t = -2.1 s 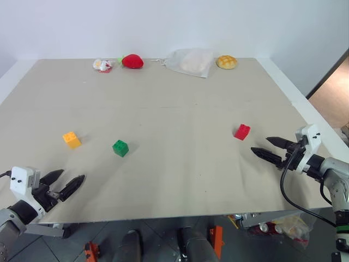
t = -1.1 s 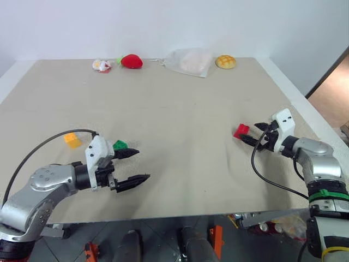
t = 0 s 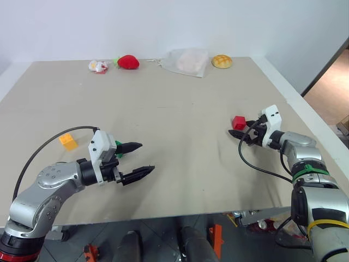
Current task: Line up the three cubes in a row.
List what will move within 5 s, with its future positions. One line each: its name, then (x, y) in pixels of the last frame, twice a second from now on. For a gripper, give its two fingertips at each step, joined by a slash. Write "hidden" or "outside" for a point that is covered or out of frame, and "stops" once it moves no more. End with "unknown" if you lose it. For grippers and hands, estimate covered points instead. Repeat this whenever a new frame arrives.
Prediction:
left gripper: (143, 145)/(155, 166) (144, 143)/(156, 165) (144, 142)/(157, 164) (145, 141)/(158, 163) (145, 141)/(158, 162) (147, 134)/(161, 155) (149, 125)/(164, 145) (150, 123)/(165, 142) (151, 122)/(166, 141) stops
right gripper: (244, 122)/(228, 130) (245, 120)/(229, 129) (254, 111)/(236, 119) (261, 105)/(241, 113) (259, 110)/(240, 119) (259, 112)/(240, 122) (258, 113)/(240, 124) (256, 115)/(239, 128) (255, 118)/(240, 133) (259, 119)/(246, 133) (257, 122)/(242, 135)

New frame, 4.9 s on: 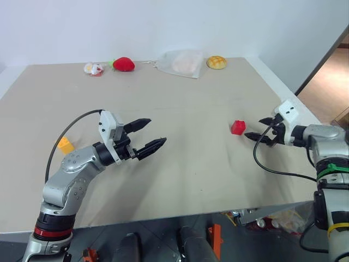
red cube: (239, 128) (239, 128) (239, 128) (239, 128) (238, 129) (231, 130) (217, 139) (206, 153) (204, 154) (209, 157) (210, 157)
left gripper: (151, 120)/(166, 139) (152, 121)/(167, 140) (156, 122)/(171, 140) (159, 123)/(174, 140) (158, 124)/(172, 141) (149, 133)/(162, 152) (140, 140)/(151, 161) (136, 146)/(147, 168) (127, 144)/(138, 165) (113, 145)/(125, 162) (108, 148)/(121, 163)
right gripper: (258, 121)/(244, 134) (252, 129)/(237, 138) (248, 136)/(231, 140) (245, 133)/(226, 139) (245, 128)/(227, 133) (238, 128)/(222, 132) (221, 136)/(209, 144) (206, 147)/(200, 161) (197, 142)/(198, 163) (204, 133)/(206, 155) (201, 112)/(201, 135)

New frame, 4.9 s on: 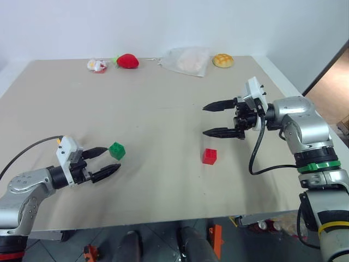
green cube: (117, 151) (118, 151) (120, 149) (151, 147) (171, 151) (177, 153) (177, 153) (176, 153) stops
yellow cube: (66, 145) (67, 144) (69, 143) (71, 141) (72, 140) (73, 140) (72, 140) (71, 140) stops
left gripper: (108, 148)/(121, 164) (109, 144)/(123, 158) (114, 146)/(126, 154) (149, 143)/(156, 153) (170, 146)/(174, 157) (176, 146)/(180, 159) (170, 145)/(172, 163) (127, 141)/(139, 155) (79, 146)/(99, 156) (52, 145)/(73, 152) (44, 142)/(64, 148)
right gripper: (202, 109)/(202, 133) (195, 123)/(194, 146) (194, 125)/(193, 147) (202, 133)/(201, 156) (210, 134)/(207, 157) (212, 130)/(208, 153) (209, 126)/(204, 148) (186, 117)/(182, 141) (161, 119)/(158, 144) (161, 122)/(158, 146) (162, 123)/(159, 148)

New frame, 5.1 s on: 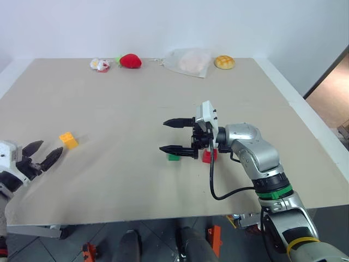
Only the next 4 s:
yellow cube: (69, 141) (67, 141) (68, 141) (81, 137) (128, 141) (134, 147) (140, 152) (143, 153) (143, 154)
left gripper: (44, 141)/(63, 147) (57, 137)/(75, 145) (63, 138)/(81, 144) (76, 136)/(91, 139) (125, 140)/(136, 147) (131, 144)/(141, 153) (138, 147)/(146, 158) (141, 148)/(149, 159) (148, 145)/(150, 165)
right gripper: (162, 123)/(159, 148) (163, 124)/(159, 149) (165, 125)/(161, 148) (167, 123)/(162, 147) (188, 113)/(183, 136) (200, 121)/(195, 145) (212, 130)/(208, 153) (209, 128)/(205, 152) (209, 128)/(204, 151)

